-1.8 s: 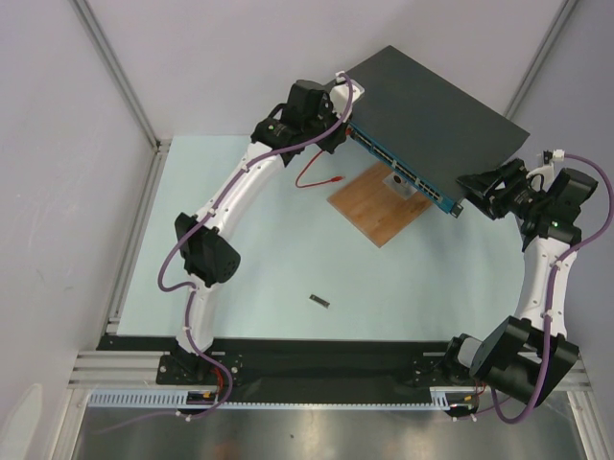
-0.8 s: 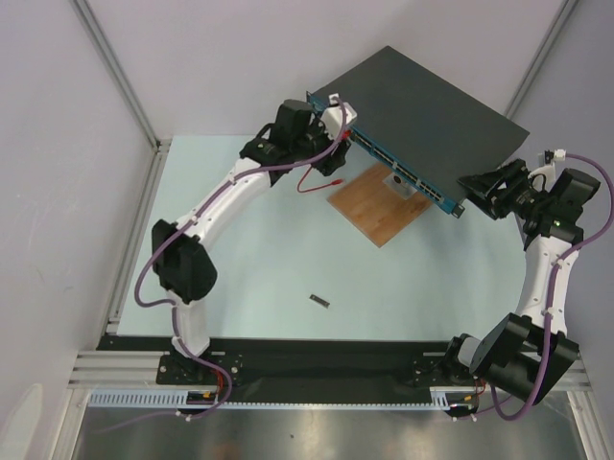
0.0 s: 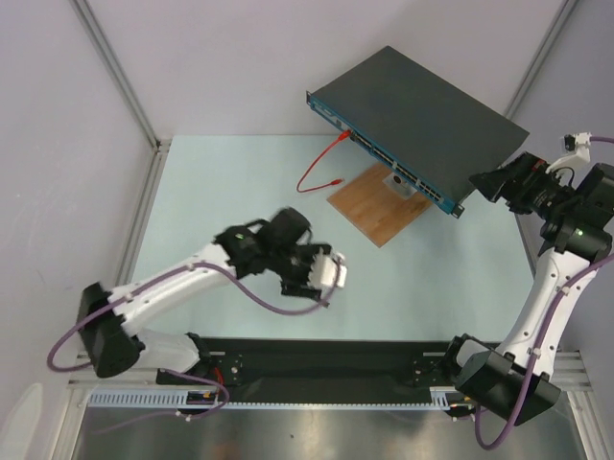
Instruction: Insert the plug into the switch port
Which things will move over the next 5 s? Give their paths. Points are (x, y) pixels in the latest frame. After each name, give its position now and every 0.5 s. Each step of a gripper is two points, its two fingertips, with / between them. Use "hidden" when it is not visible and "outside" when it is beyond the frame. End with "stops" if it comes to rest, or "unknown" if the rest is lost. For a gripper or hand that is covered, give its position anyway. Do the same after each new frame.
small metal plug module: (319, 301) (319, 301) (319, 301) (319, 301) (325, 294) (330, 221) (324, 174) (324, 166) (328, 173) (335, 186) (339, 209)
robot's left gripper: (318, 265)/(312, 292) (341, 290)/(334, 307) (330, 299)/(323, 313) (329, 301)/(324, 310) (328, 302)/(327, 304) (354, 223)/(354, 225) (316, 161)/(317, 163) (315, 149)/(316, 150) (318, 160)/(319, 161) (312, 165)/(320, 174) (305, 176)/(317, 200)
robot's right gripper: (473, 177)/(496, 186) (471, 189)/(500, 195) (473, 193)/(502, 199) (475, 194)/(504, 200) (475, 193)/(504, 199) (478, 175)/(505, 178) (383, 195)/(409, 170) (323, 201)/(343, 166) (325, 176)/(333, 163) (336, 175)/(336, 175) (351, 207)/(351, 207)

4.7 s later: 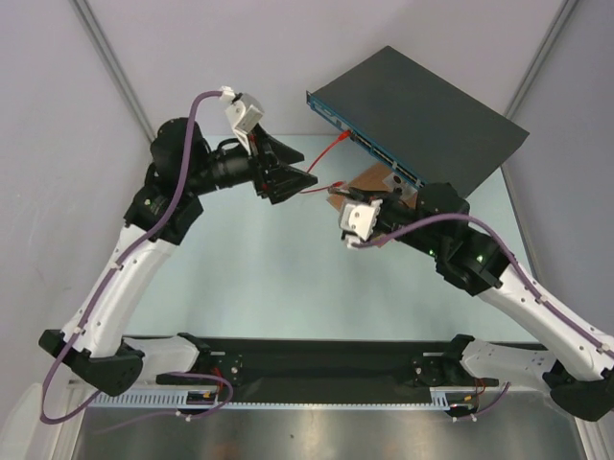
small metal plug module: (339, 192) (339, 224) (339, 225) (339, 225) (342, 208) (349, 171) (351, 149) (355, 142) (355, 144) (355, 153) (351, 157)
robot's left gripper: (304, 157)/(317, 177) (316, 207)/(325, 232) (321, 218)/(330, 242) (329, 224)/(333, 235) (335, 226)/(335, 227) (342, 177)/(343, 179) (341, 157)/(343, 159) (347, 154)/(349, 155) (345, 155)/(346, 157) (348, 165)/(350, 167) (345, 166)/(347, 170)
robot's right gripper: (349, 191)/(349, 190) (348, 216)/(348, 216) (346, 216)/(346, 216) (346, 217)/(346, 217) (349, 224)/(347, 203) (393, 199)/(422, 162) (448, 179)/(480, 181) (454, 163)/(467, 169) (382, 151)/(391, 153) (360, 152)/(366, 153) (359, 152)/(359, 152)

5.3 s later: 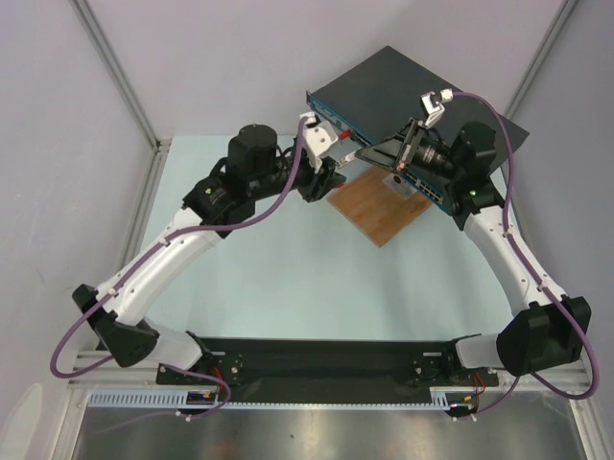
small metal plug module: (347, 159) (347, 160) (346, 161) (351, 164) (357, 163) (357, 158) (354, 143) stops
robot's left gripper: (337, 164)/(346, 178) (339, 160)/(347, 173) (344, 165)/(347, 170) (345, 170)/(346, 172) (350, 171)/(352, 173) (352, 163)/(353, 164) (350, 147)/(351, 148) stops
robot's right gripper: (357, 152)/(357, 152) (356, 155)/(356, 155) (355, 157)/(355, 157) (377, 142)/(384, 150) (510, 154)/(523, 172) (475, 180)/(479, 201) (468, 179)/(469, 191) stops

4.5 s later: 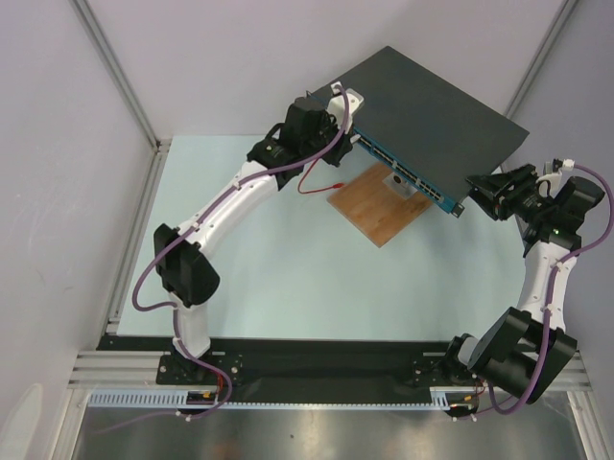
robot's left gripper: (348, 145)/(350, 146) (349, 145)/(351, 146) (353, 142)/(354, 143) (354, 141)/(356, 142) (354, 138)/(361, 143) (342, 137)/(347, 141) (347, 142)/(348, 142) (353, 139)/(353, 140) (356, 136)/(357, 137) (359, 135)/(359, 135) (358, 134)/(362, 137)

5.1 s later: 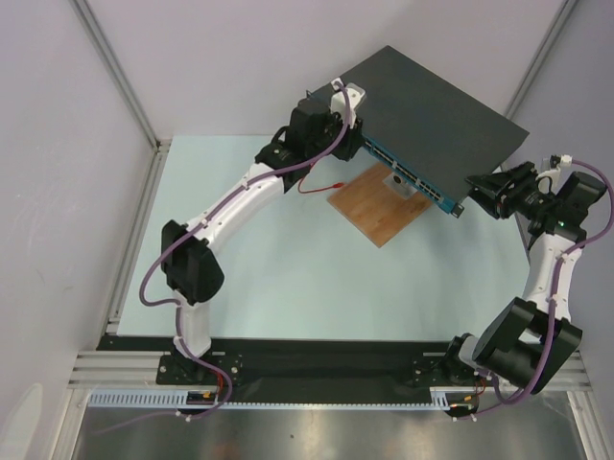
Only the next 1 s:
robot's left gripper: (358, 136)/(365, 141) (303, 139)/(329, 158) (245, 171)/(274, 179)
robot's right gripper: (468, 178)/(469, 190) (477, 169)/(481, 187) (466, 157)/(486, 166)

